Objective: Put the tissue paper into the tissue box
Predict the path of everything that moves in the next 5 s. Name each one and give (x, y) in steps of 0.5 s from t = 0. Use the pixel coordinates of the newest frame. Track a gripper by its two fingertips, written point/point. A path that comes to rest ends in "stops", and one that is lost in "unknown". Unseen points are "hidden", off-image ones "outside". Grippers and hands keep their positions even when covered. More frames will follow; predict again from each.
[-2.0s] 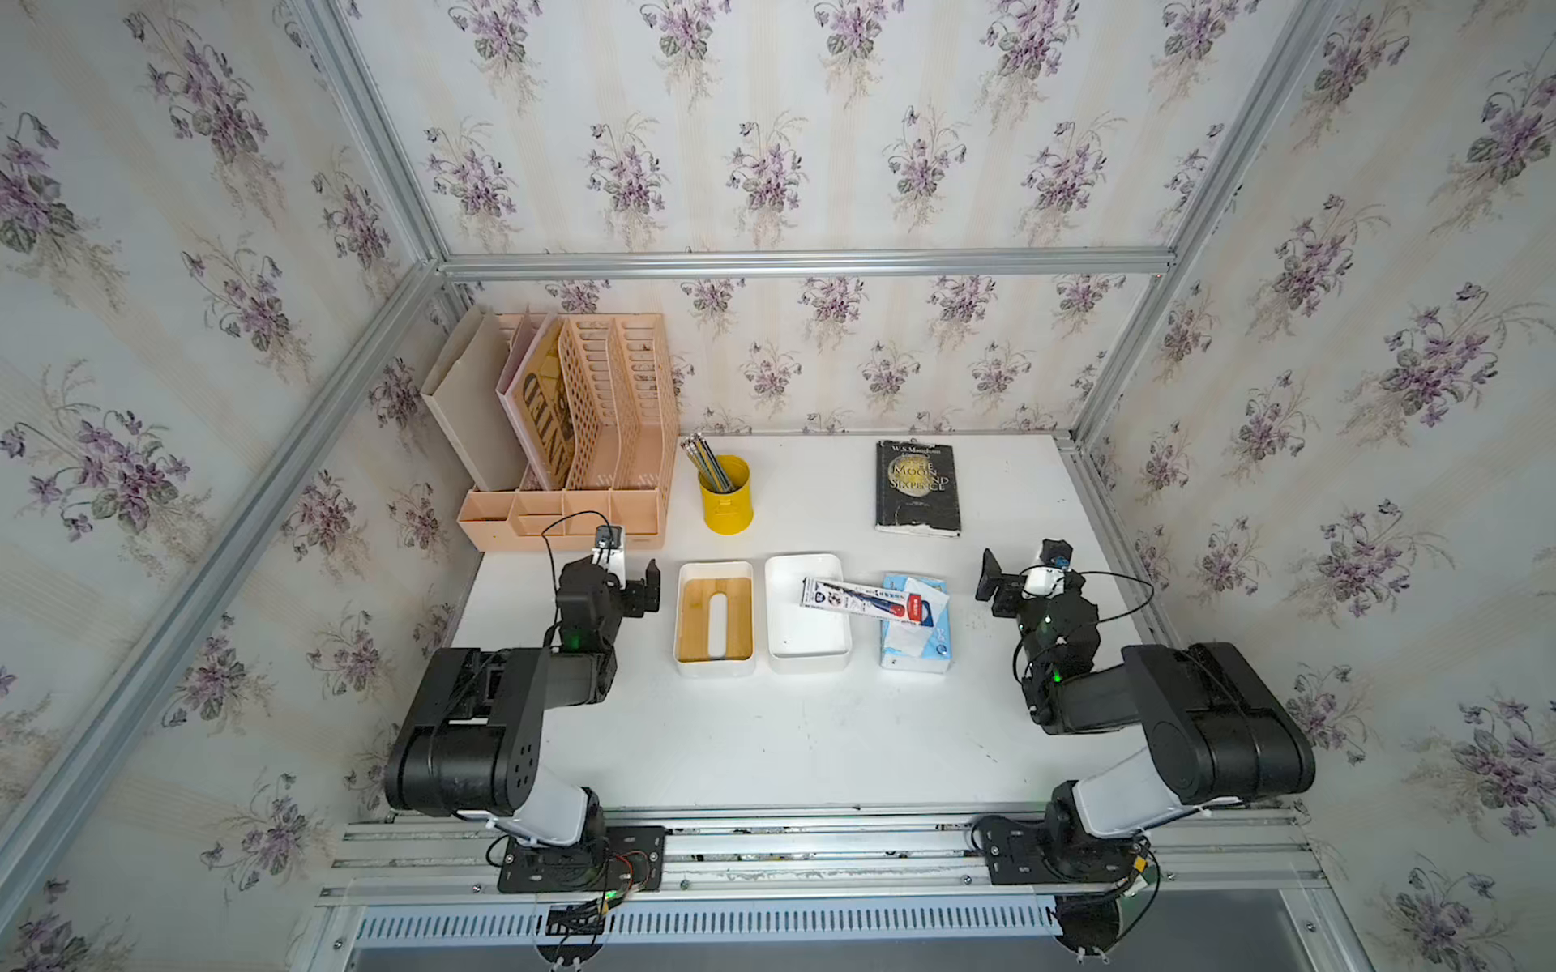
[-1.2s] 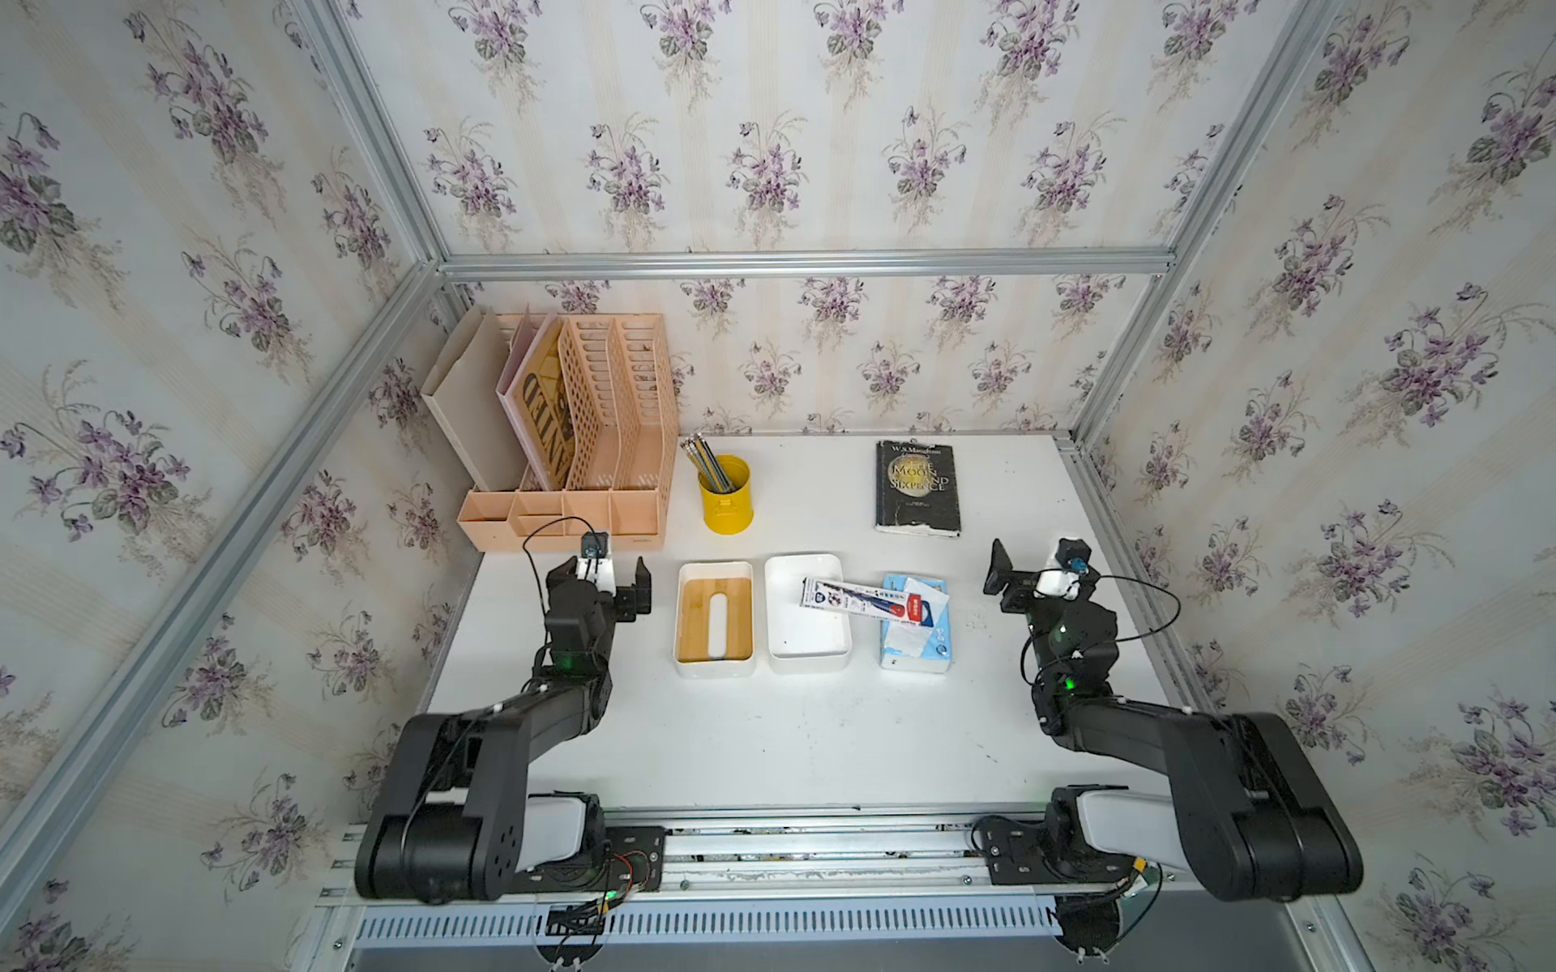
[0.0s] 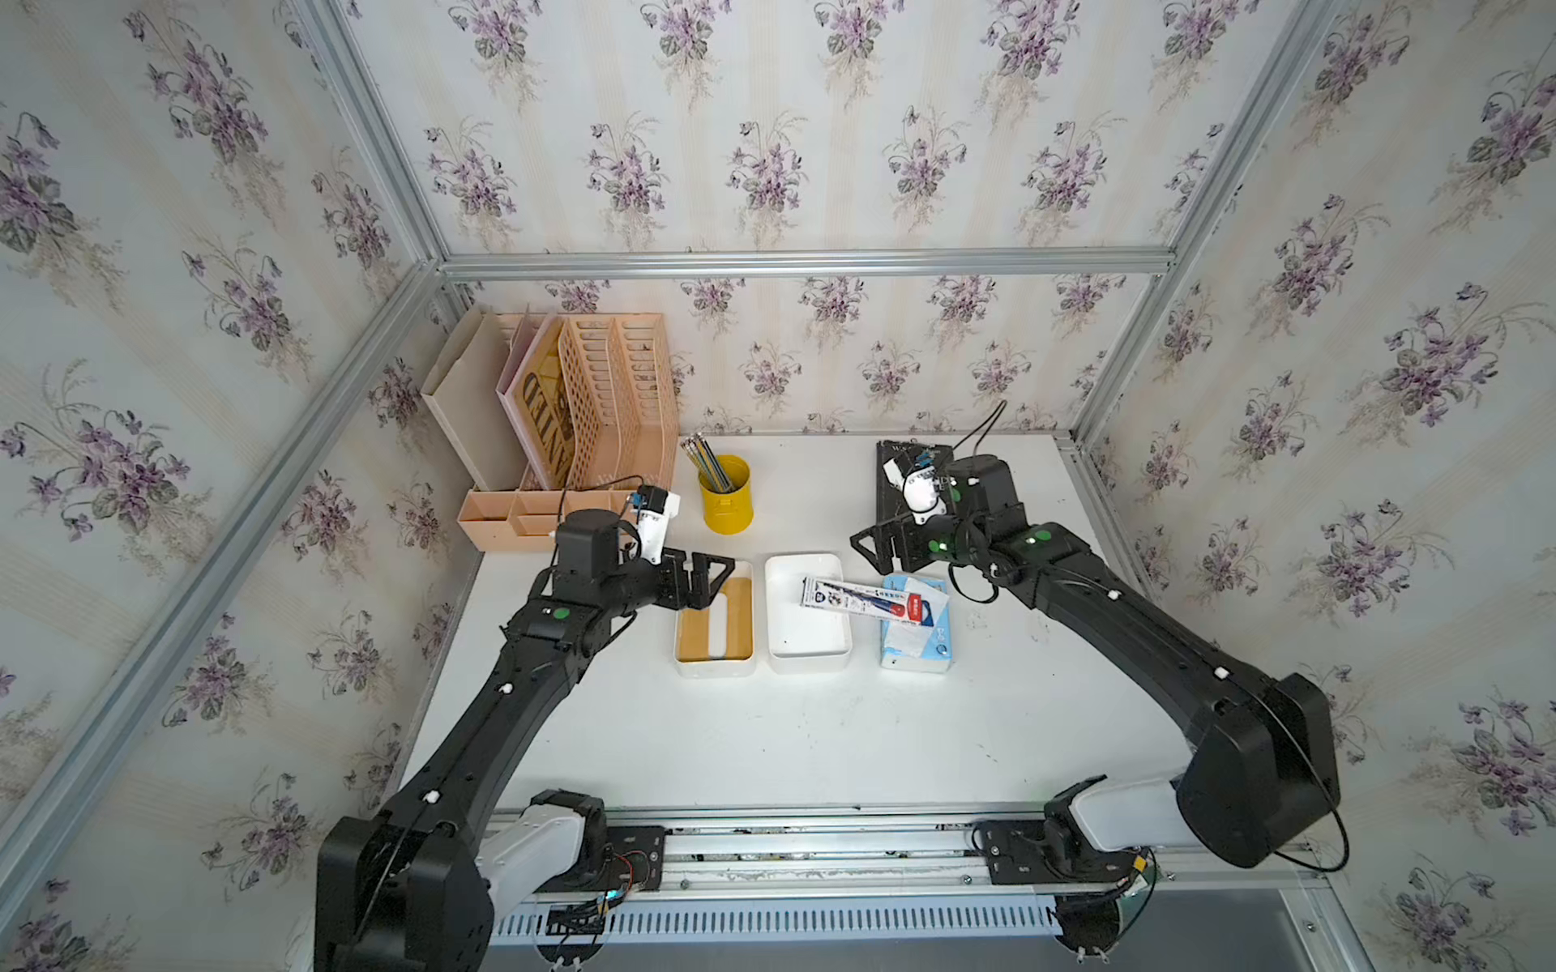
red, white and blue flat package: (866, 598) (866, 598) (866, 598) (866, 598) (868, 599) (875, 602) (882, 600) (921, 562) (1002, 544) (1038, 556) (1041, 567)
robot's left gripper: (686, 555)/(732, 564) (693, 567)/(745, 582) (694, 574)/(747, 591) (707, 577)/(760, 597) (704, 580)/(758, 601) stops
robot's right gripper: (853, 541)/(898, 521) (809, 581)/(848, 547) (814, 607)/(851, 568) (823, 613)/(857, 577) (825, 610)/(854, 580) (832, 603)/(853, 580) (838, 588)/(857, 569) (873, 536)/(897, 521) (982, 498)/(1009, 496) (1018, 515)/(1045, 517) (1031, 524)/(1057, 530)

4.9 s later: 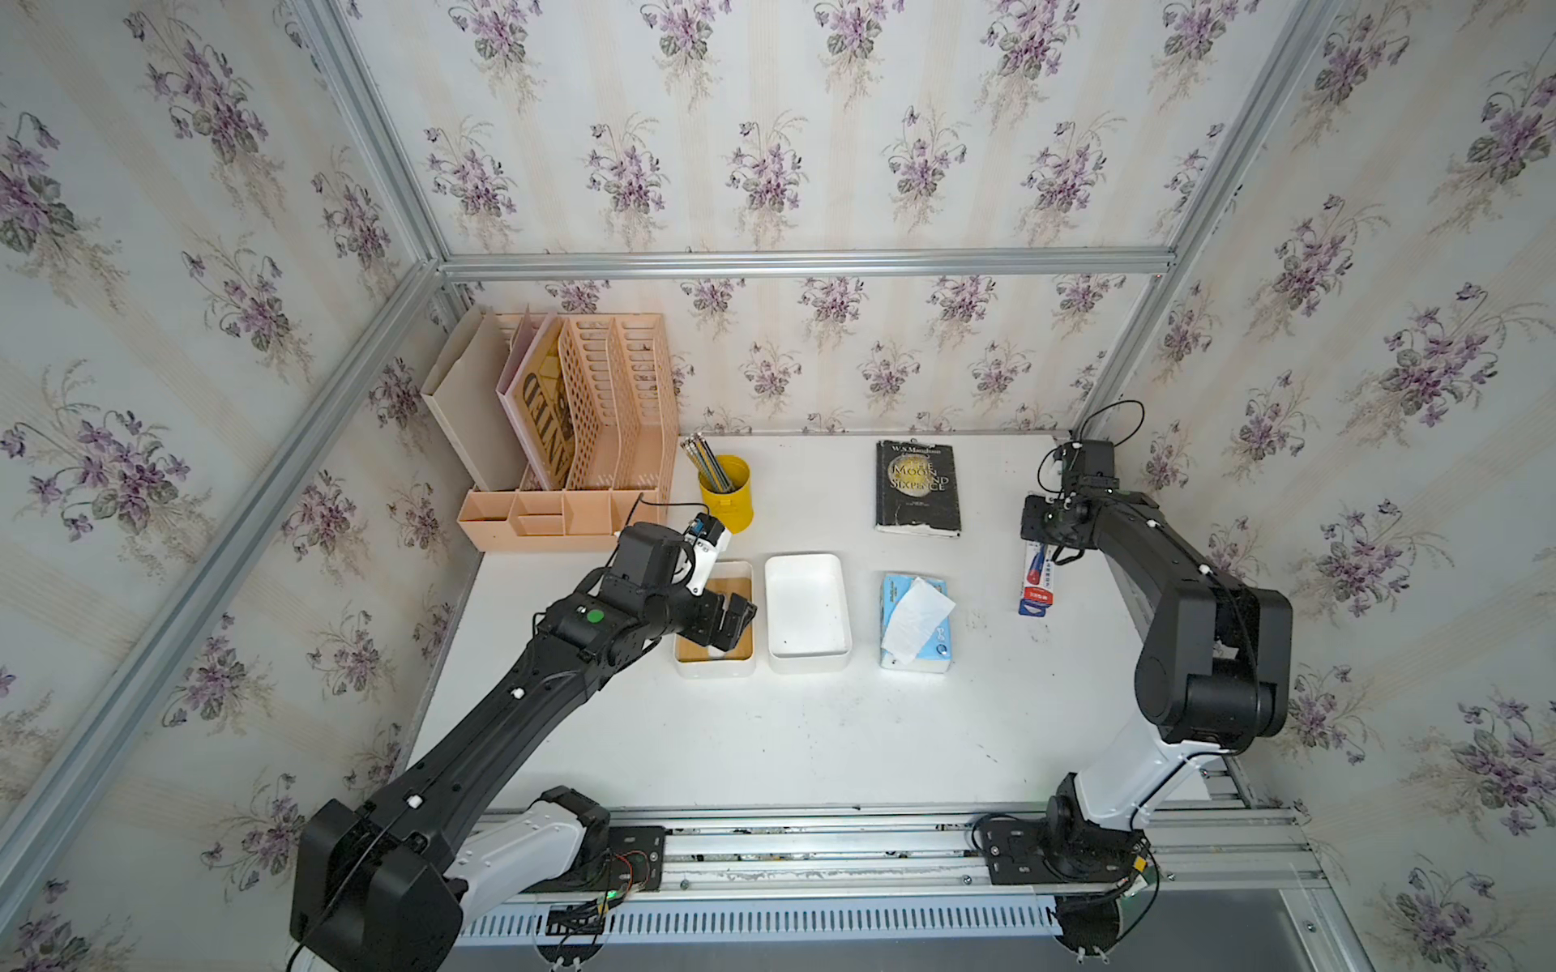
robot's right gripper: (1027, 524)/(1054, 529) (1034, 532)/(1061, 539) (1031, 546)/(1057, 552) (1038, 548)/(1066, 554) (1019, 528)/(1062, 538) (927, 576)/(962, 576) (927, 601)/(958, 603) (924, 610)/(954, 613) (924, 616)/(949, 618) (921, 617)/(938, 618) (926, 614)/(931, 614)

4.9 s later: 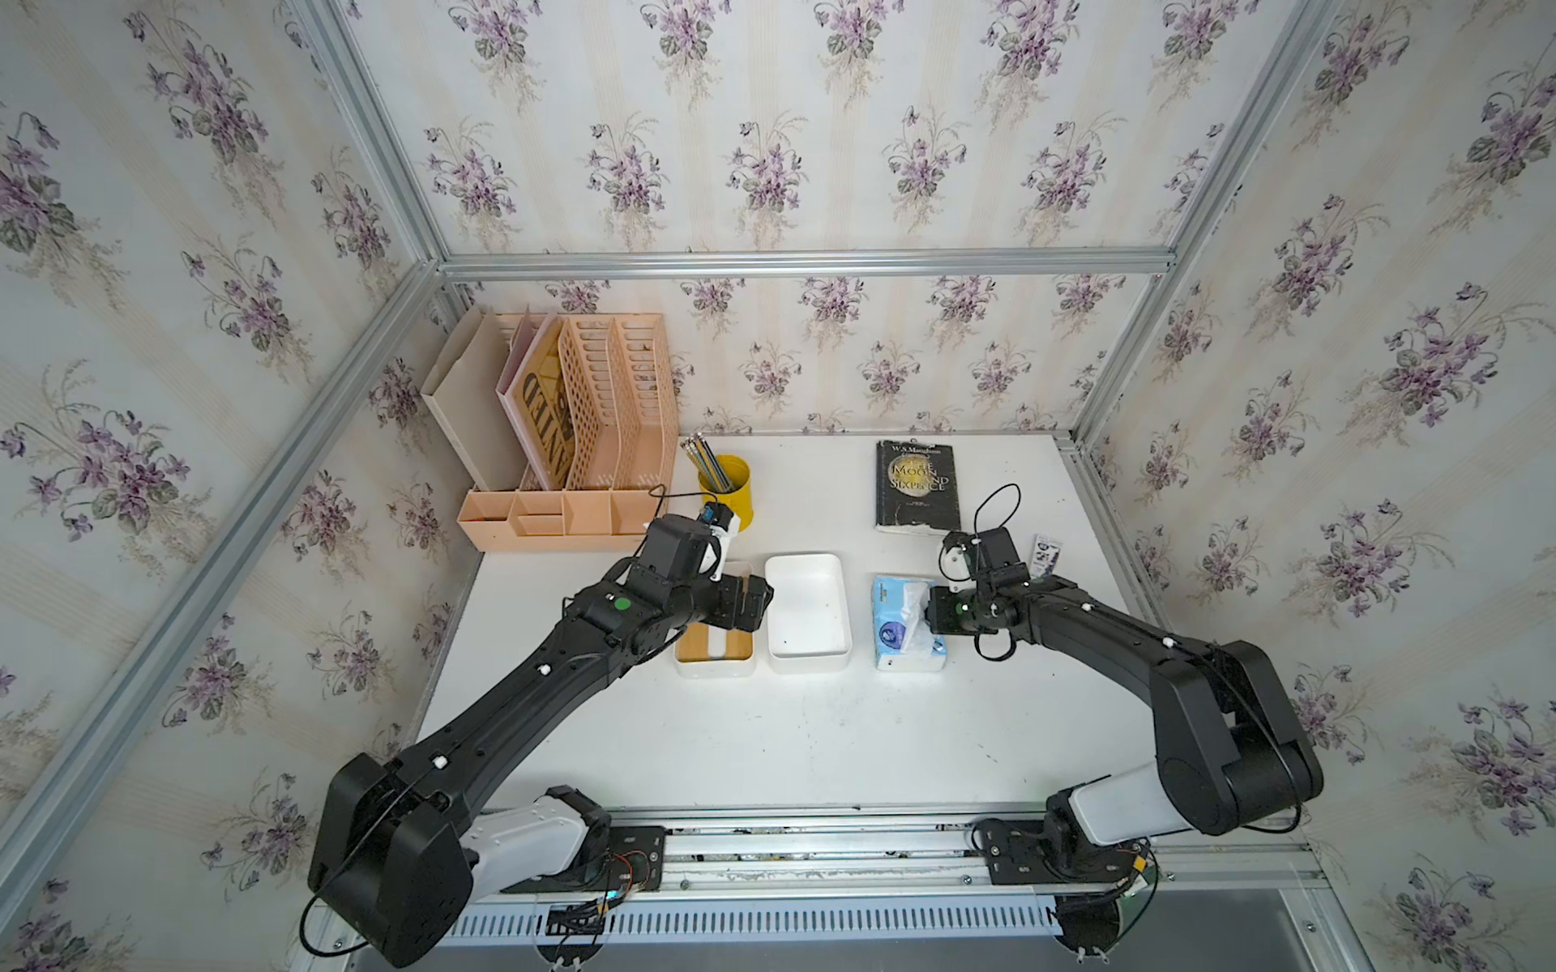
blue tissue pack: (909, 622) (906, 611) (894, 597) (866, 575) (842, 582) (819, 595) (808, 600) (807, 605) (810, 609) (828, 608) (848, 605)
white tissue box base: (807, 610) (807, 610) (807, 610) (807, 610) (807, 610) (807, 610) (807, 610) (807, 610) (809, 610) (826, 608) (848, 605)
robot's right gripper: (926, 615)/(932, 616) (925, 605)/(929, 605) (924, 584)/(928, 584) (892, 556)/(895, 556) (852, 563)/(855, 563) (829, 575)/(832, 574) (830, 583)/(833, 583) (827, 585)/(830, 585) (829, 597)/(832, 597) (854, 597)/(857, 598) (874, 597)/(877, 597)

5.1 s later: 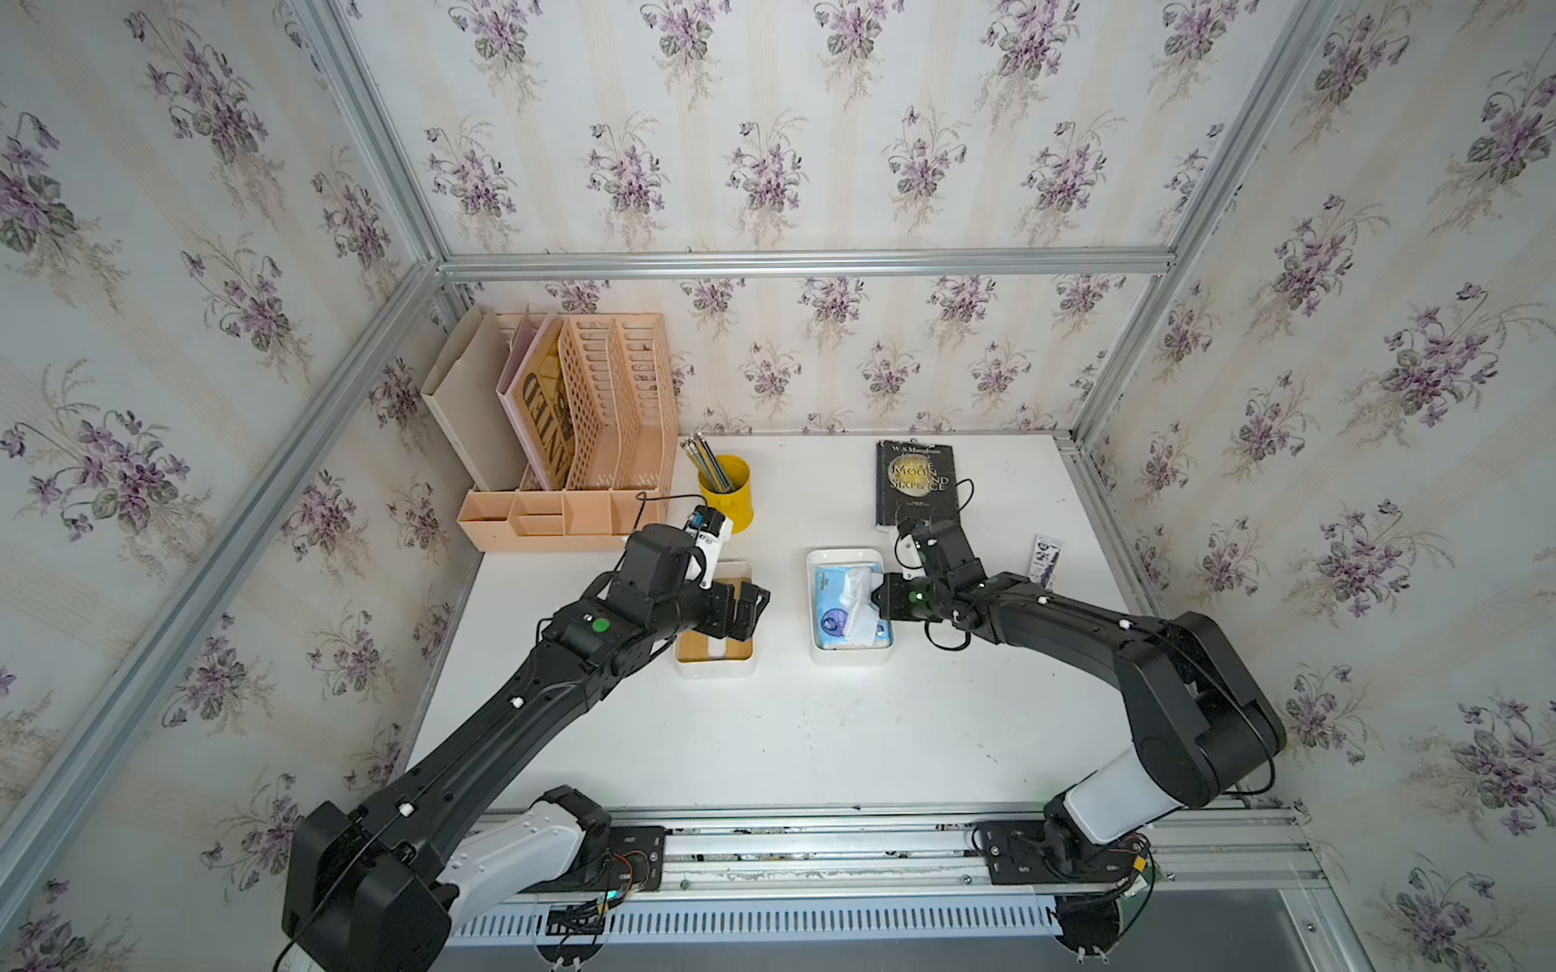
robot's left gripper: (711, 580)/(767, 596) (712, 580)/(768, 597) (711, 580)/(767, 596) (712, 580)/(768, 597) (713, 576)/(769, 593) (713, 576)/(769, 592) (710, 577)/(766, 594) (703, 580)/(761, 595) (678, 588)/(740, 600) (637, 591)/(704, 594) (668, 595)/(730, 608)
robot's right gripper: (873, 597)/(876, 598) (867, 593)/(870, 593) (872, 593)/(875, 593) (866, 585)/(882, 586) (861, 589)/(878, 590) (861, 579)/(890, 580) (866, 566)/(899, 566) (832, 596)/(865, 592) (816, 585)/(848, 581) (797, 570)/(830, 562) (772, 591)/(802, 582)

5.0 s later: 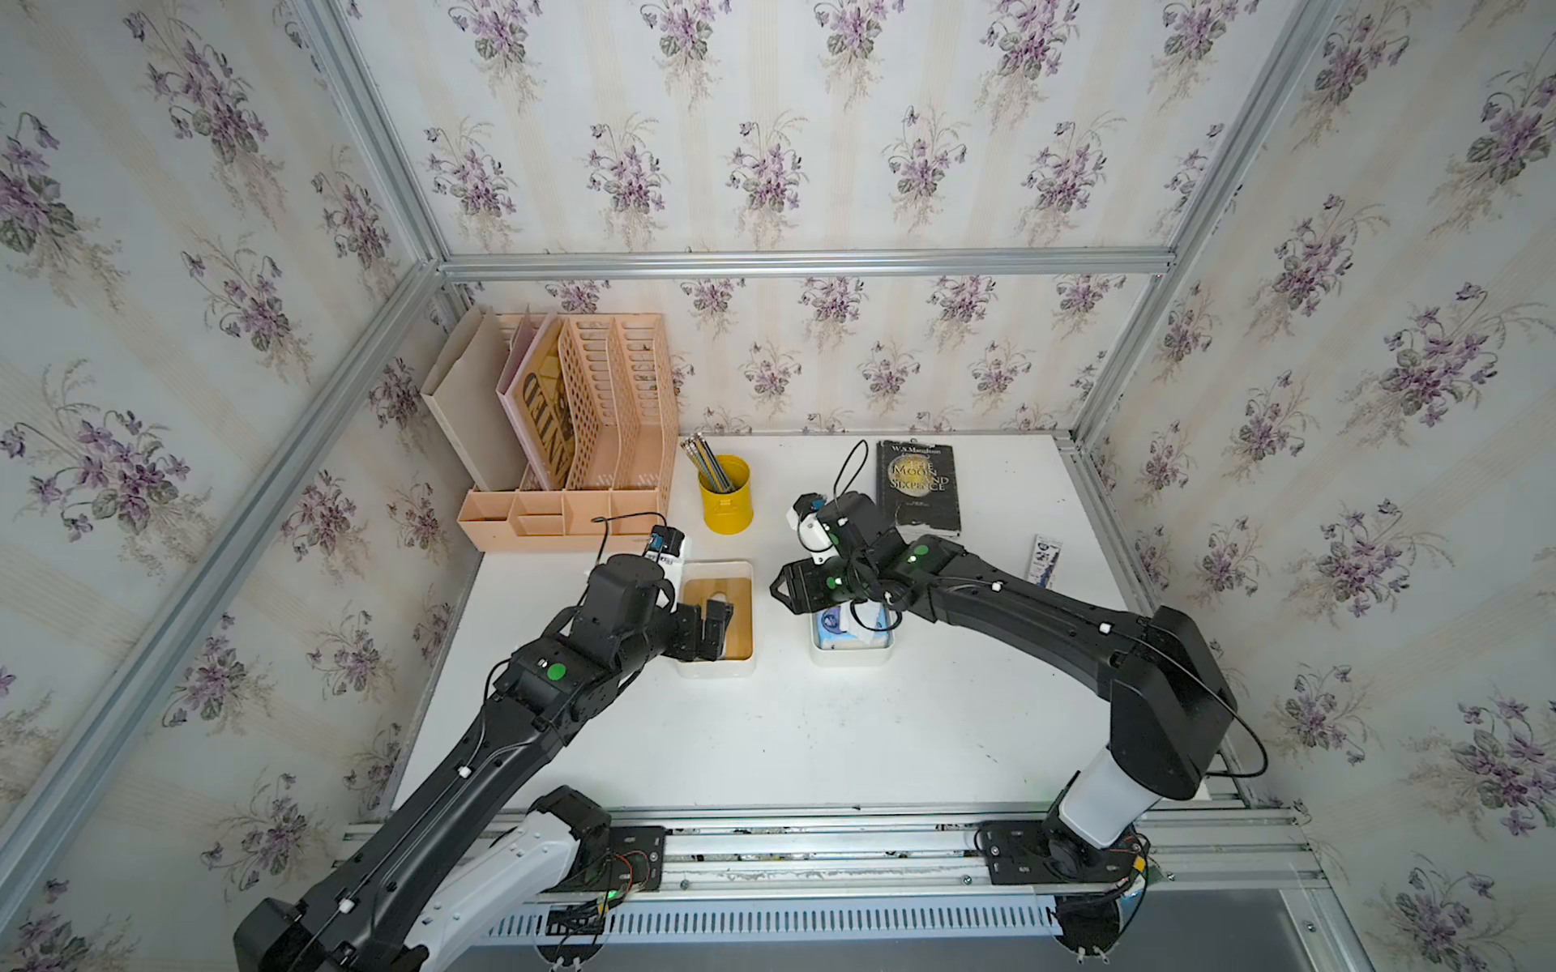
tissue box lid with slotted wooden top: (715, 617) (715, 617) (715, 617) (723, 623) (741, 608) (765, 573) (794, 547) (824, 536) (847, 530) stops
robot's left gripper: (668, 595)/(730, 608) (643, 596)/(707, 601) (637, 596)/(702, 601) (635, 599)/(700, 604) (633, 599)/(699, 604) (651, 580)/(714, 589) (735, 547)/(770, 556) (760, 537)/(780, 546) (760, 541)/(782, 549) (787, 524)/(808, 531) (801, 523)/(821, 529)
robot's right gripper: (772, 591)/(802, 582) (751, 609)/(779, 599) (742, 610)/(768, 601) (745, 619)/(761, 613) (760, 613)/(763, 613) (784, 554)/(787, 553) (807, 548)/(808, 548) (812, 535)/(813, 535) stops

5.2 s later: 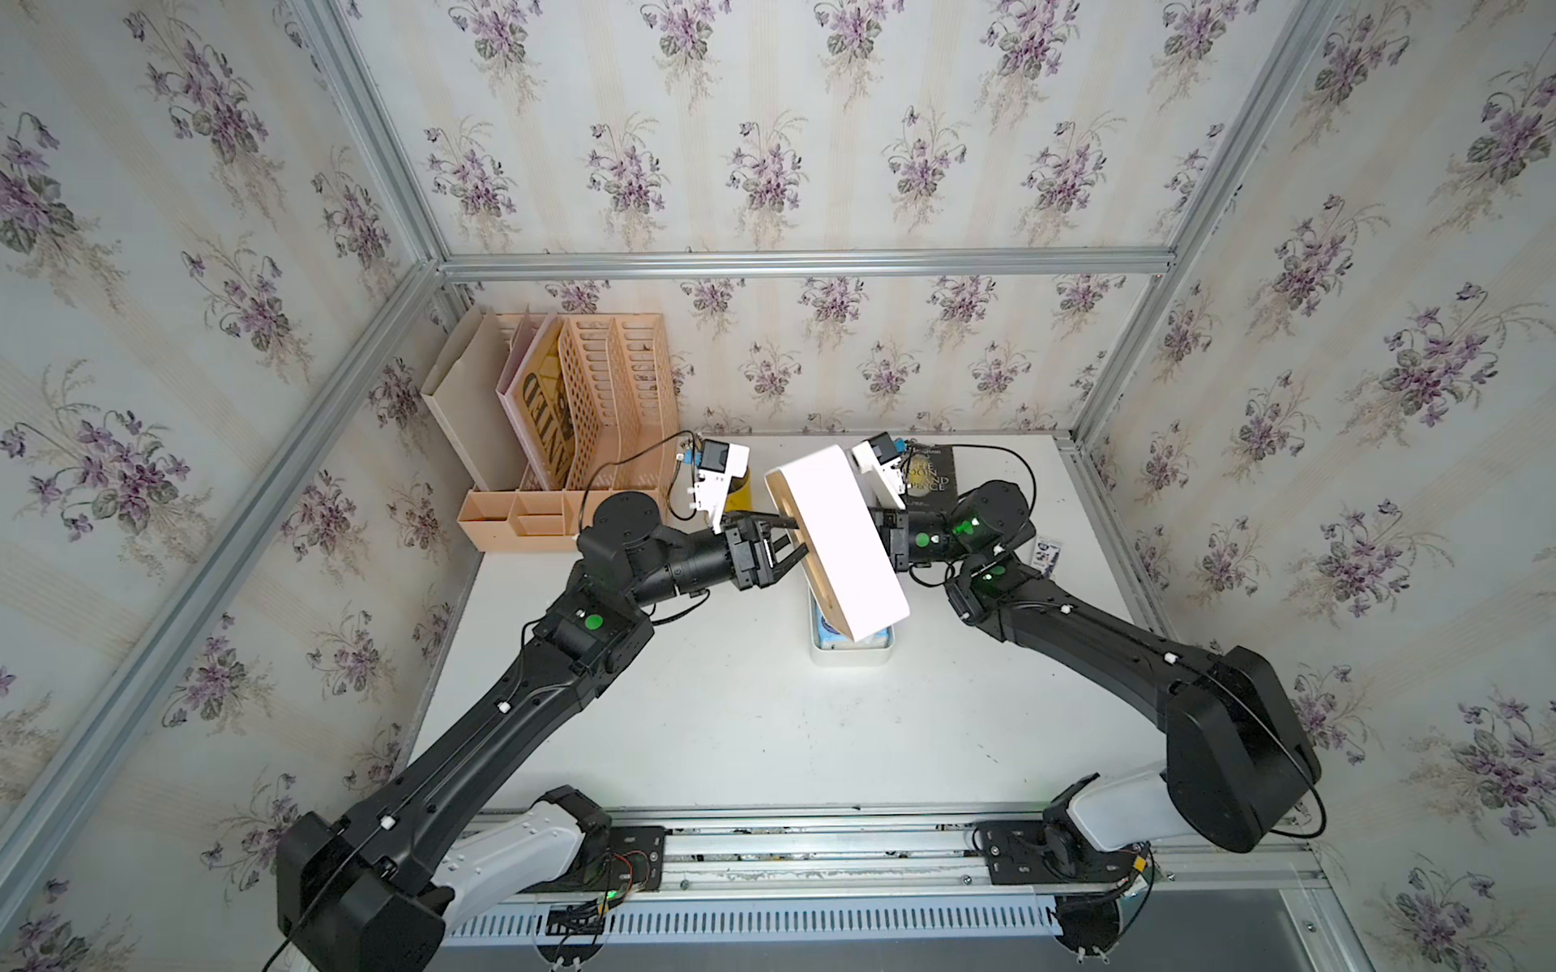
tissue box lid with slotted wooden top: (839, 542) (839, 542) (835, 556) (827, 554) (830, 555) (845, 556) (851, 554) (854, 569) (852, 578) stops
robot's left gripper: (805, 522)/(825, 528) (809, 520)/(822, 525) (807, 524)/(820, 528) (793, 524)/(812, 528) (791, 532)/(817, 534) (808, 536)/(837, 541) (820, 532)/(849, 537) (821, 557)/(850, 559) stops
robot's right gripper: (804, 538)/(803, 538) (805, 538)/(803, 537) (812, 536)/(803, 533) (833, 511)/(854, 504) (899, 517)/(943, 513) (895, 537)/(946, 530) (886, 558)/(934, 551) (890, 570)/(935, 563) (893, 575)/(938, 566) stops

